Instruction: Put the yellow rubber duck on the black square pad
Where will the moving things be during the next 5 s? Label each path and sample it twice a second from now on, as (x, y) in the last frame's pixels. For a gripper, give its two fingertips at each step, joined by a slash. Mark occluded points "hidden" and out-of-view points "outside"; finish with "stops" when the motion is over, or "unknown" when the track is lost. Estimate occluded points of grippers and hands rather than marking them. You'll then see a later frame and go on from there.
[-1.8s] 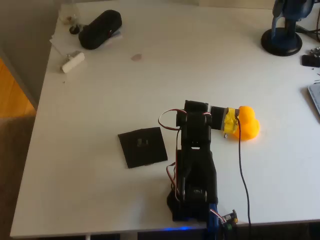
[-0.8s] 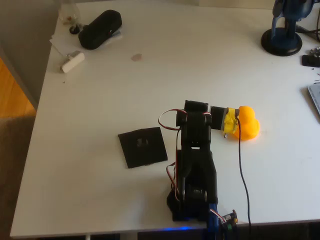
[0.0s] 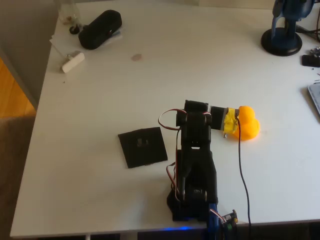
gripper: (193, 115)/(194, 110) (194, 97)/(195, 92) (197, 76)/(196, 70) (227, 109)/(225, 104) (249, 123)/(244, 119) (254, 119)/(250, 116) (257, 115)/(253, 112) (243, 105)/(238, 103) (234, 122)/(221, 116) (238, 125)/(216, 112) (242, 120)/(221, 107)

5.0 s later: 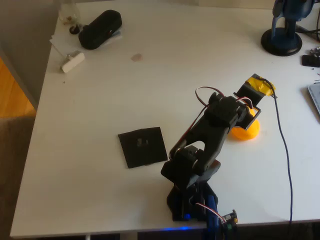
yellow rubber duck: (245, 124) (245, 124) (245, 124) (245, 124) (245, 124) (245, 124) (245, 124) (245, 124) (245, 124) (246, 124) (250, 116)
gripper: (242, 120)/(221, 107) (254, 127)/(232, 113) (252, 129)/(231, 116) (259, 122)/(238, 110) (258, 124)/(237, 112) (260, 120)/(240, 108) (254, 117)/(232, 106) (254, 117)/(232, 106) (251, 122)/(230, 111) (252, 121)/(238, 114) (255, 113)/(245, 107)

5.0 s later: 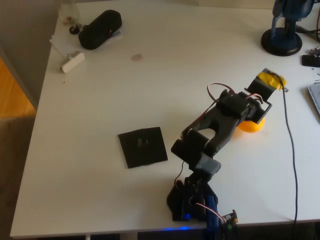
yellow rubber duck: (250, 116) (222, 100) (189, 102) (159, 122) (152, 135) (147, 142) (145, 140) (146, 143) (143, 139) stops
gripper: (255, 113)/(245, 107) (235, 92)/(226, 84) (185, 100)/(178, 92) (163, 122)/(155, 113) (154, 137)/(145, 131) (155, 139)/(145, 133) (151, 135)/(142, 129) (155, 142)/(139, 132) (149, 131)/(133, 121) (153, 133)/(136, 123) (168, 114)/(156, 100)

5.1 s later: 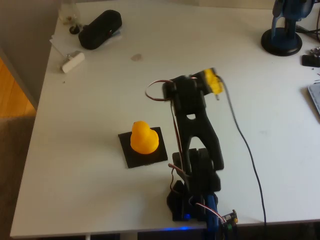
gripper: (177, 102)/(170, 89) (191, 94)/(191, 92) (190, 110)/(190, 109) stops

